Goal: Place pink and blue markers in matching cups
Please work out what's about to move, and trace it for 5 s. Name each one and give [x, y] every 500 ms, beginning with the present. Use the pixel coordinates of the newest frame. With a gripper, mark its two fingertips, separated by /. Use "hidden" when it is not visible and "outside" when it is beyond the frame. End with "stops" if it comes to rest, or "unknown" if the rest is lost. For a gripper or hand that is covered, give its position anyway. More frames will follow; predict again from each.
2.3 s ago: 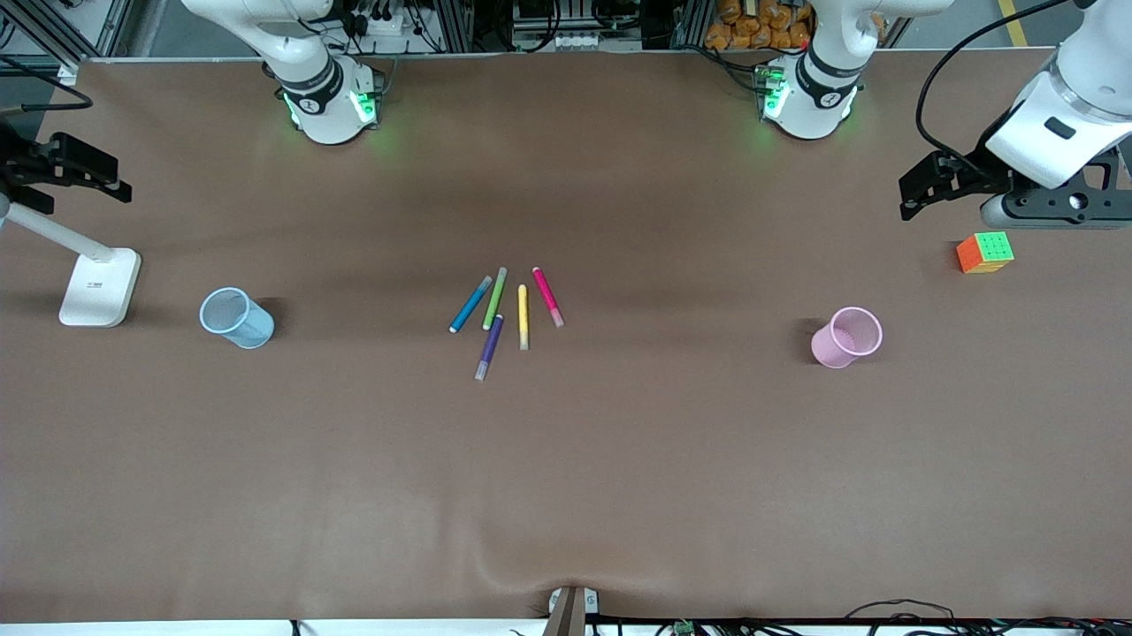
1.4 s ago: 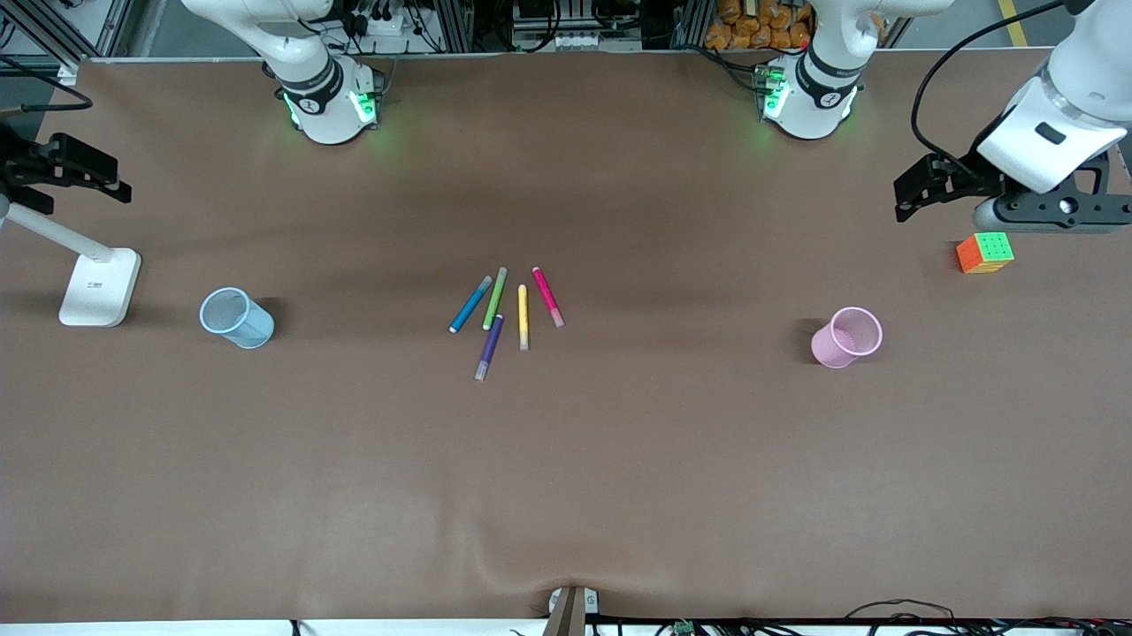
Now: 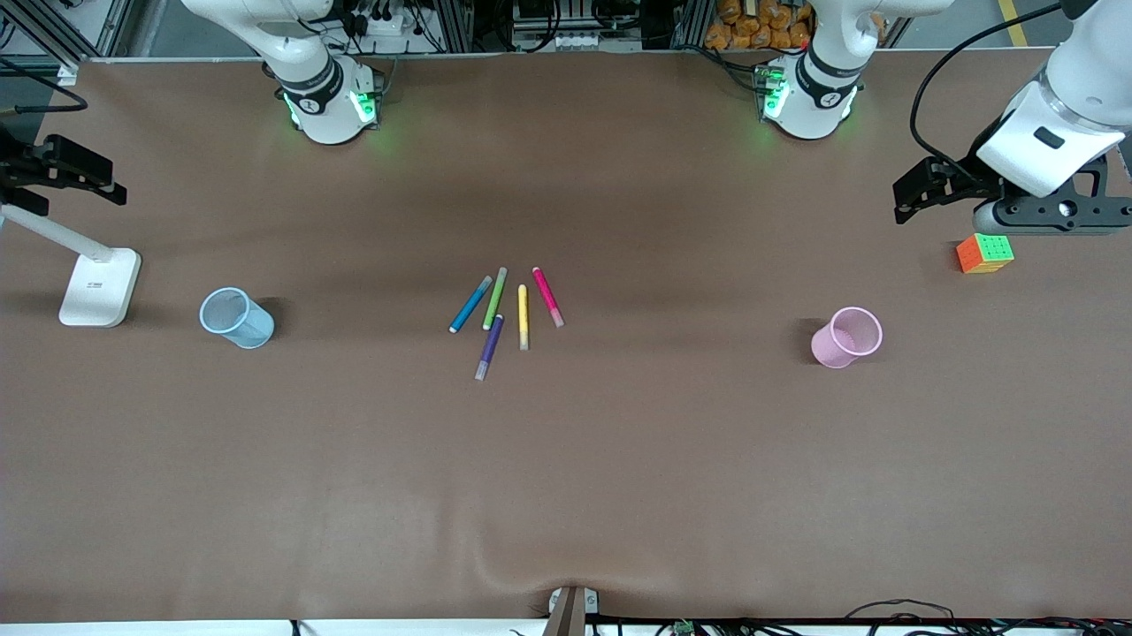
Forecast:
robot's left gripper: [902, 221]/[975, 220] [906, 220]/[979, 218] [906, 220]/[980, 218] [906, 220]/[980, 218] [906, 220]/[979, 218] [905, 220]/[978, 217] [902, 219]/[976, 217] [837, 231]/[905, 221] [710, 281]/[766, 263] [638, 311]/[685, 286] [583, 318]/[624, 293]
robot's right gripper: [51, 209]/[124, 198] [45, 210]/[118, 199] [65, 230]/[134, 220] [56, 237]/[127, 230] [44, 236]/[113, 234] [53, 234]/[121, 236] [43, 252]/[114, 254] [57, 261]/[127, 261] [101, 281]/[166, 278] [134, 296]/[197, 295] [145, 298]/[209, 298]

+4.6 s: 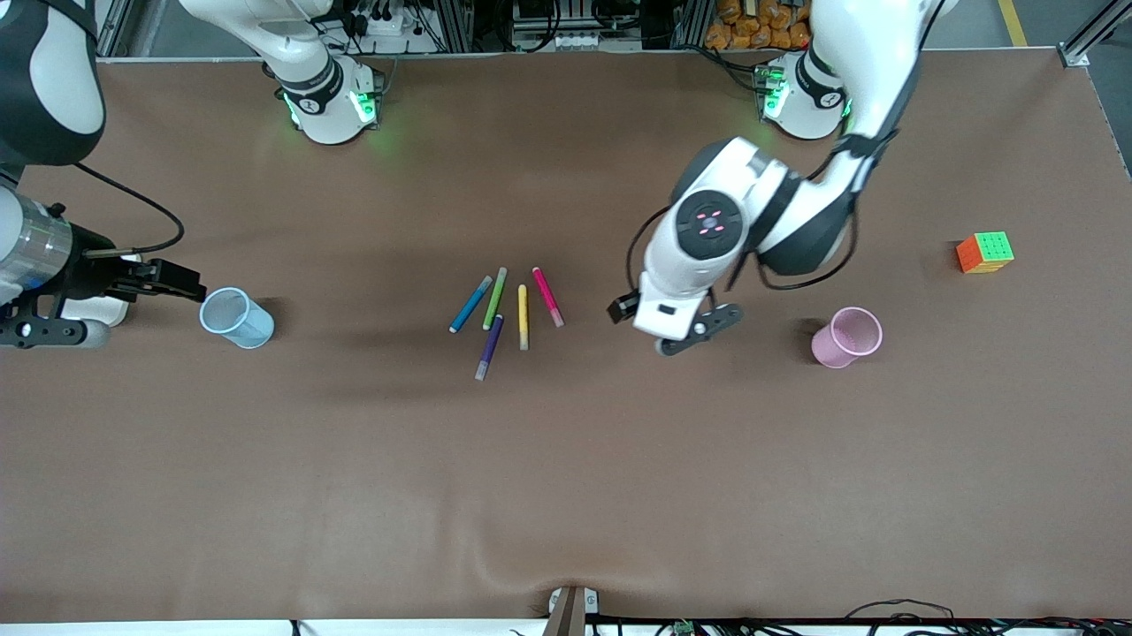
pink marker: [548, 297] [548, 297] [548, 297] [548, 297] hidden hidden hidden [580, 318] hidden hidden hidden
robot's left gripper: [628, 314]/[674, 289] [576, 317]/[617, 292] [549, 322]/[587, 298] [541, 320]/[578, 298] [544, 318]/[567, 304] [552, 316]/[559, 312] [568, 335]/[575, 330] [612, 338]/[619, 333] [658, 340]/[666, 335] [716, 341]/[725, 336] [789, 352]/[799, 346]
robot's right gripper: [138, 295]/[202, 295] [150, 300]/[213, 301] [190, 312]/[252, 315] [204, 318]/[264, 322] [233, 321]/[292, 325] [286, 321]/[343, 330] [325, 318]/[378, 329] [361, 308]/[412, 320] [388, 310]/[435, 326] [428, 307]/[468, 322] [433, 315]/[465, 329]

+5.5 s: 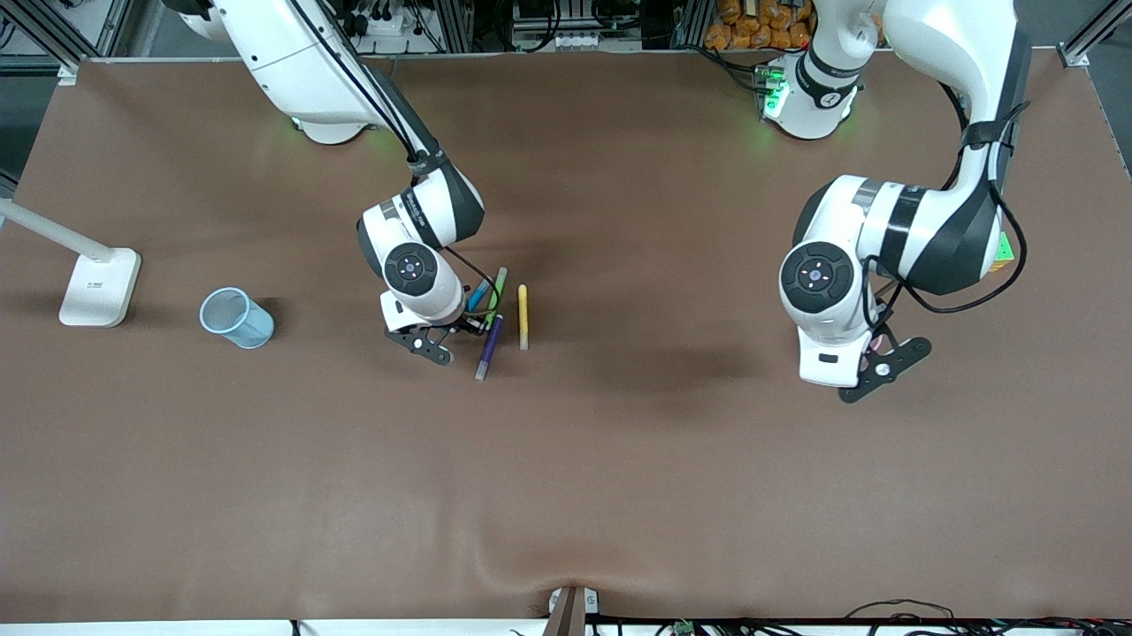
blue marker: [470, 304] [470, 304] [466, 305] [401, 317] [289, 337] [240, 334] [210, 325] [200, 323] [189, 322] [208, 325] [223, 325]
robot's left gripper: [848, 347]/[858, 340] [882, 339]/[890, 331] [904, 345]/[910, 336] [897, 343]/[902, 334] [884, 344]/[891, 329] [867, 349]/[880, 325] [857, 341]/[878, 311] [871, 315]/[900, 286] [898, 287]/[941, 261] [926, 262]/[985, 245] [927, 252]/[996, 241]
robot's right gripper: [448, 316]/[471, 327] [450, 316]/[467, 325] [453, 321]/[460, 324] [392, 336]/[401, 339] [283, 357]/[293, 356] [215, 368]/[226, 364] [205, 347]/[214, 343] [169, 335]/[178, 329] [185, 336]/[193, 330] [213, 341]/[220, 335] [220, 338]/[228, 331]

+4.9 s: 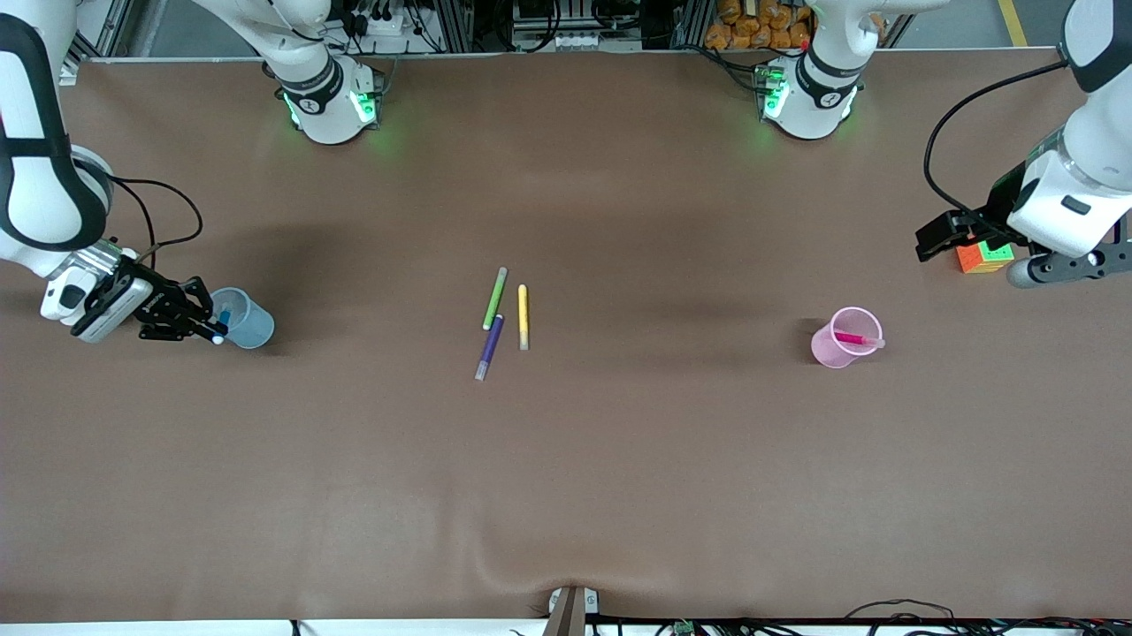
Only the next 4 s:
robot's left gripper: [925, 257]/[989, 245] [941, 236]/[1011, 224] [950, 232]/[1022, 222] [965, 220]/[1039, 211] [973, 217]/[1049, 210] [971, 214]/[1047, 209] [969, 214]/[1046, 208] [964, 209]/[1040, 204] [963, 206]/[1039, 201]
robot's right gripper: [219, 338]/[226, 332] [210, 343]/[235, 319] [187, 357]/[221, 325] [173, 362]/[209, 334] [157, 360]/[198, 333] [110, 319]/[160, 299] [93, 248]/[155, 244] [81, 219]/[140, 222] [84, 218]/[143, 221]

